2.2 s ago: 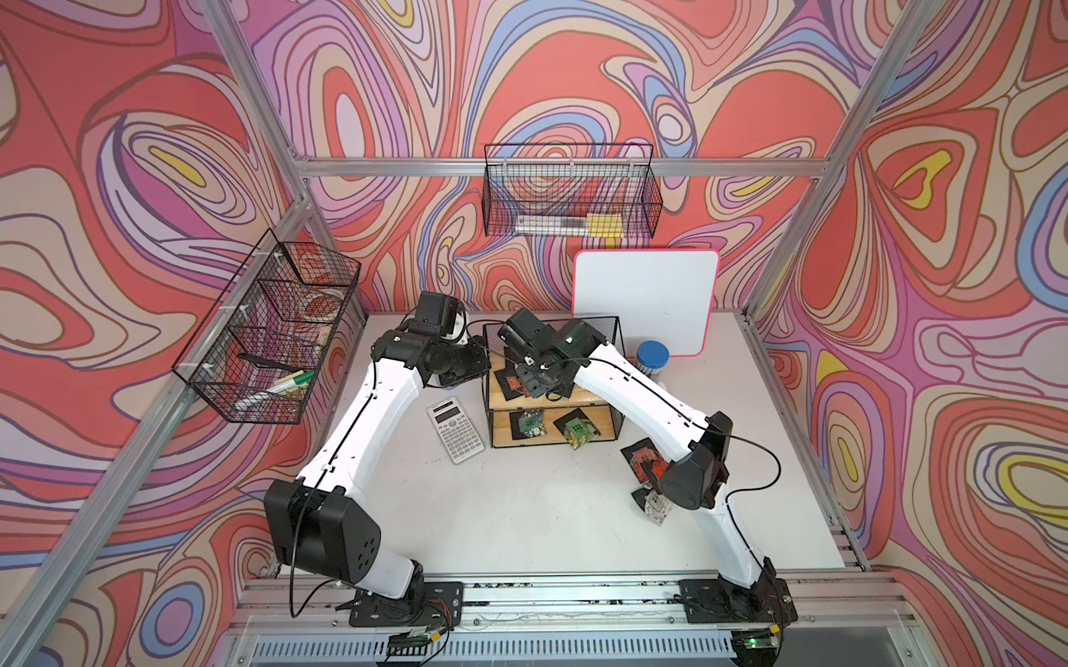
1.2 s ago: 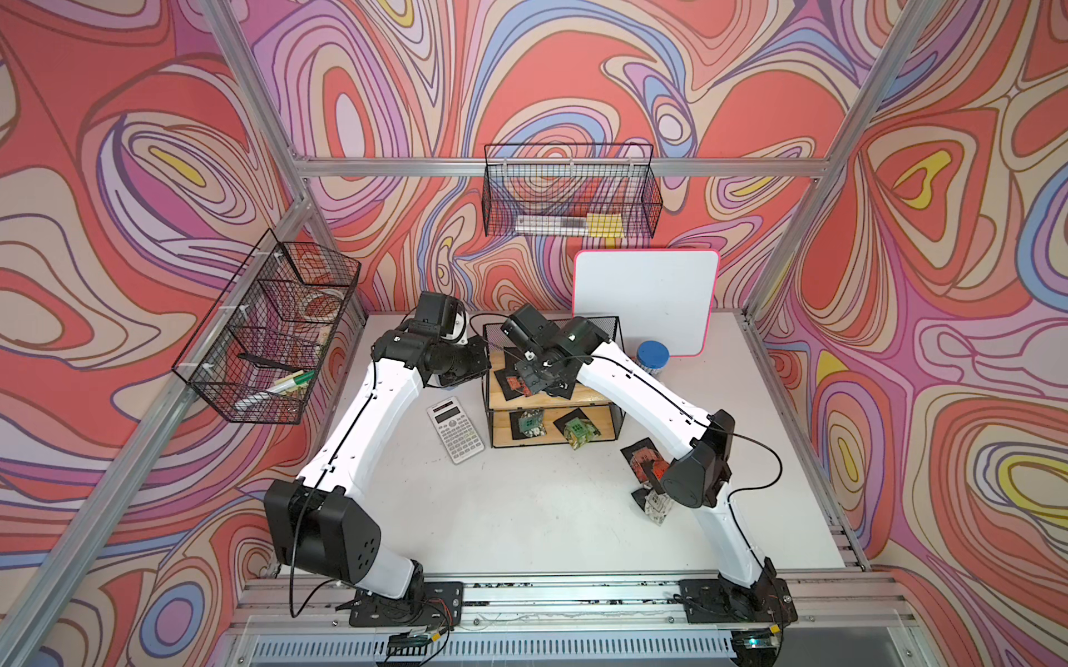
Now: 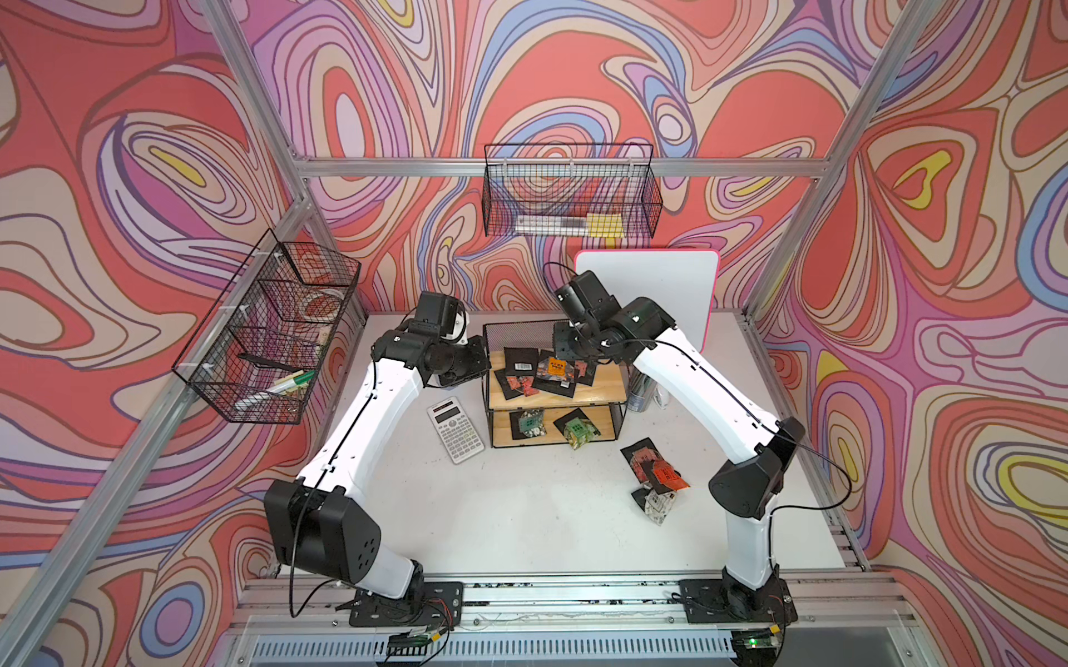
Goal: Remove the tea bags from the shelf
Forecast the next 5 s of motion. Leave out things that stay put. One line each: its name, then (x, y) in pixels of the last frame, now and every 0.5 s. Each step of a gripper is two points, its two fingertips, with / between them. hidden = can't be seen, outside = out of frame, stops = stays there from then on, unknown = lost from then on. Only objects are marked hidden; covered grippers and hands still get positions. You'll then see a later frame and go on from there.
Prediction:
orange-print tea bag: (557, 369) (557, 367) (557, 367) hidden hidden (577, 333) (592, 353) (616, 411) (636, 458) (634, 468) (627, 470)
white-print tea bag: (652, 504) (652, 504) (652, 504) (652, 504) (652, 504) (652, 504) (652, 504) (652, 504) (654, 505) (666, 514) (674, 514)
right gripper: (557, 355)/(581, 357) (556, 353)/(579, 355) (546, 369)/(567, 368) (548, 375)/(562, 374) (557, 368)/(563, 368) (570, 350)/(576, 351) (593, 361)/(599, 363) (620, 417)/(625, 421) (640, 463)/(645, 468) (635, 466)/(644, 474) (637, 448)/(654, 462)

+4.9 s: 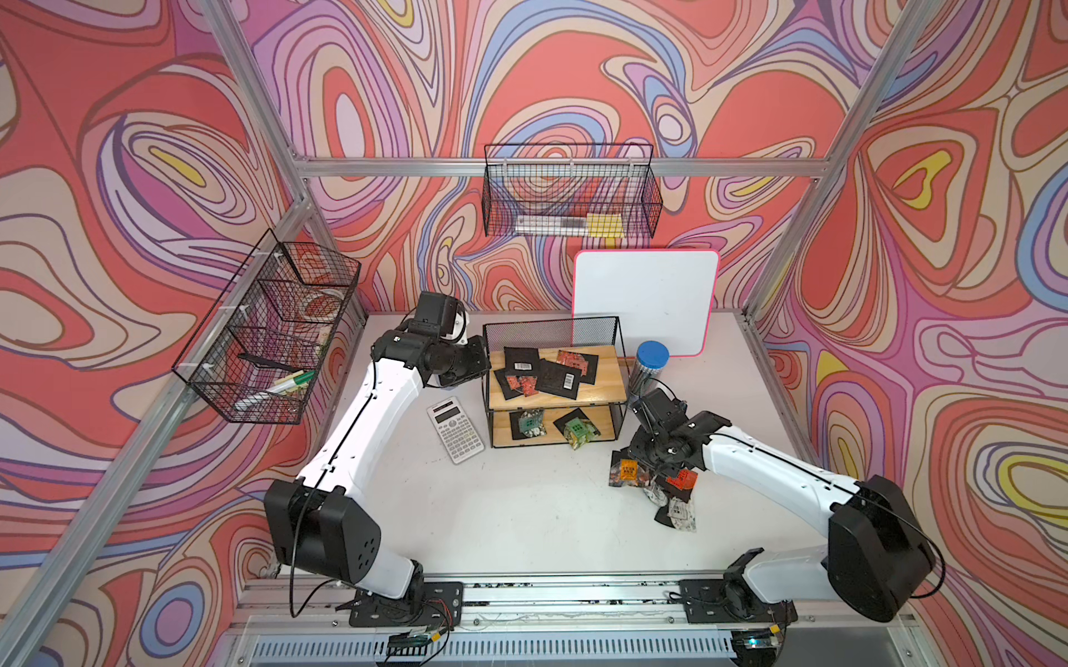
black tea bag with label: (557, 379) (558, 379) (559, 380) (560, 381) (561, 382) (562, 381) (564, 379) (573, 369) hidden (644, 452) (642, 453)
right gripper: (634, 455)/(651, 469) (625, 422)/(644, 433) (566, 392)/(589, 398) (544, 383)/(568, 386) (550, 385)/(567, 387) (556, 384)/(565, 386) (559, 382)/(565, 384) (569, 372)/(576, 374) (629, 392)/(634, 396) (653, 432)/(658, 437) (646, 454)/(655, 462)

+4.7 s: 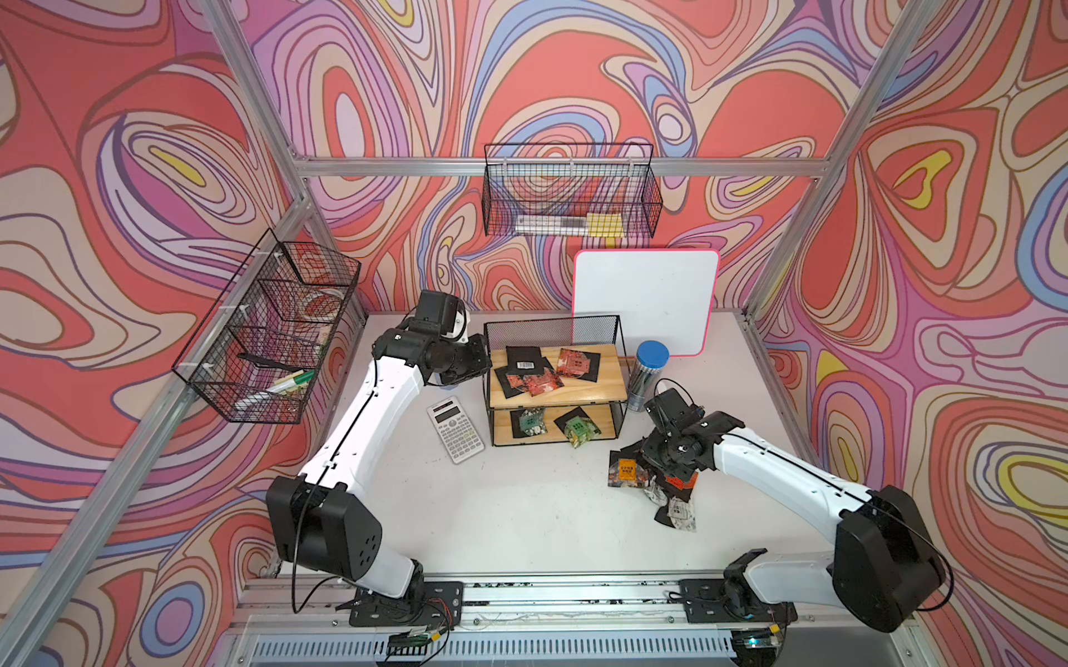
right gripper: (647, 454)/(652, 459) (644, 455)/(657, 465) (625, 413)/(645, 424) (573, 355)/(597, 360) (558, 360)/(585, 365) (559, 367)/(580, 370) (569, 366)/(577, 368) (580, 362)/(587, 364) (616, 349)/(622, 352) (666, 414)/(671, 419) (656, 467)/(661, 472)

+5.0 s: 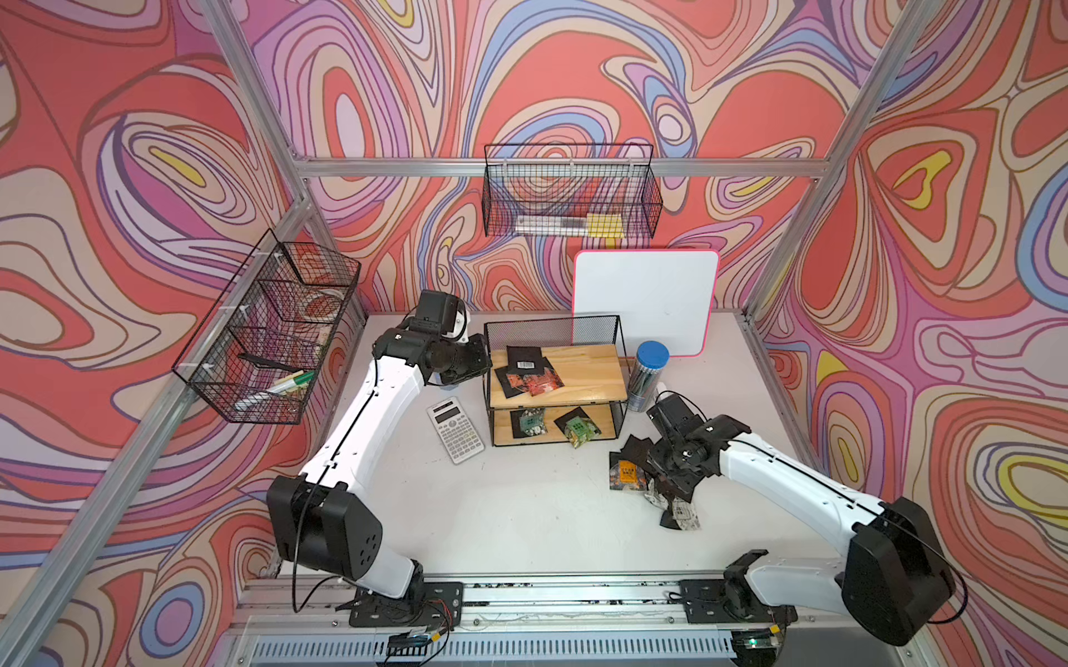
right gripper: (656, 467)/(661, 472) (654, 471)/(663, 478) (648, 459)/(666, 472) (637, 412)/(656, 425) (577, 357)/(596, 364) (531, 362)/(552, 363) (513, 367)/(534, 365) (512, 369)/(531, 365) (519, 367)/(528, 364) (521, 364)/(528, 362) (529, 357)/(536, 356)

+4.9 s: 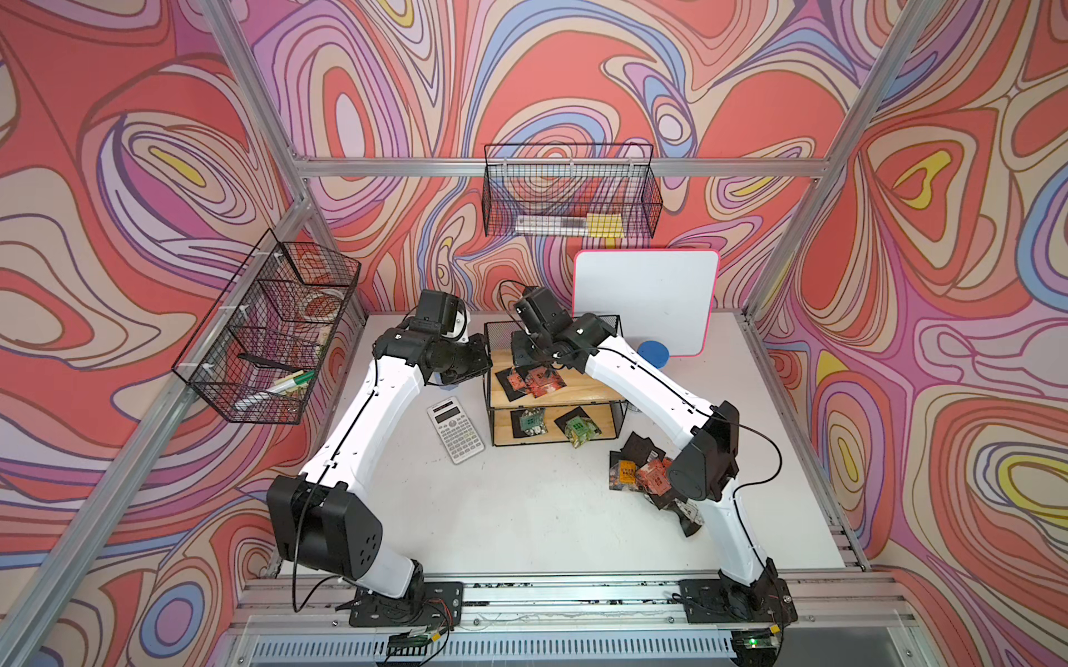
black tea bag with label: (527, 350) (552, 347) (605, 397) (637, 452) (654, 477) (657, 480) stops
right gripper: (524, 359)/(531, 357) (551, 351)/(556, 354) (603, 401)/(608, 406) (635, 453)/(640, 458) (651, 475)/(656, 480) (649, 475)/(662, 485) (652, 433)/(670, 447) (610, 383)/(624, 394) (551, 371)/(569, 377) (527, 380)/(547, 378) (529, 385)/(547, 381)

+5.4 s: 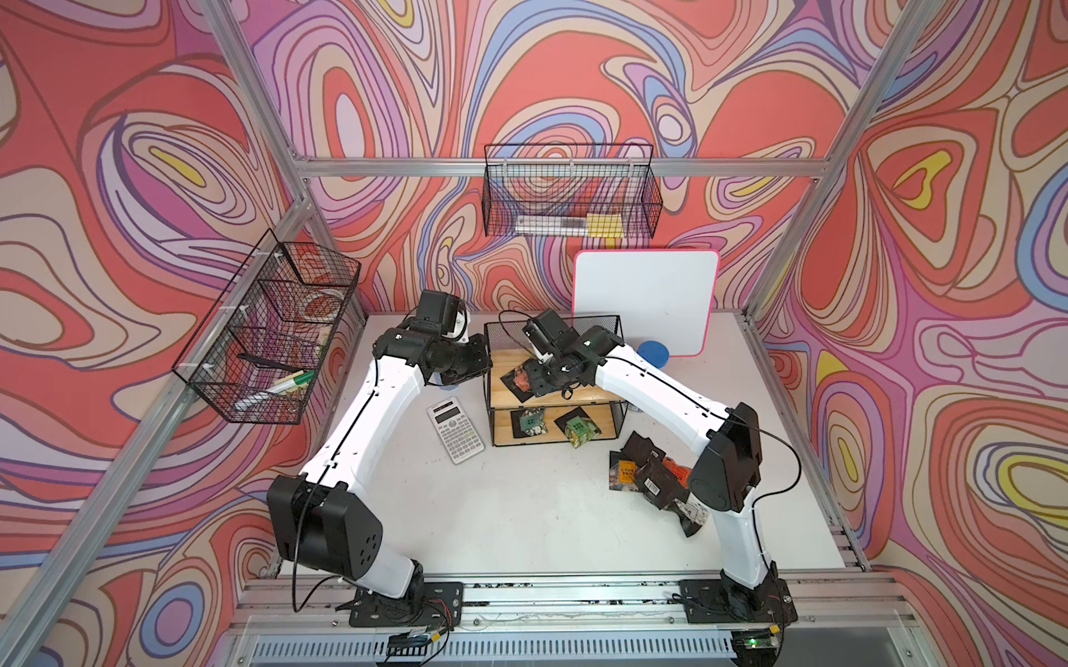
red-print tea bag: (544, 380) (550, 378) (557, 375) hidden hidden hidden hidden hidden (654, 469) (657, 463) hidden
right gripper: (536, 387)/(547, 382) (543, 382)/(551, 379) (550, 378)/(556, 378) (559, 371)/(566, 372) (595, 365)/(602, 367) (647, 404)/(652, 408) (656, 454)/(661, 459) (651, 465)/(660, 473) (647, 462)/(661, 473) (640, 451)/(658, 464) (602, 442)/(617, 453)

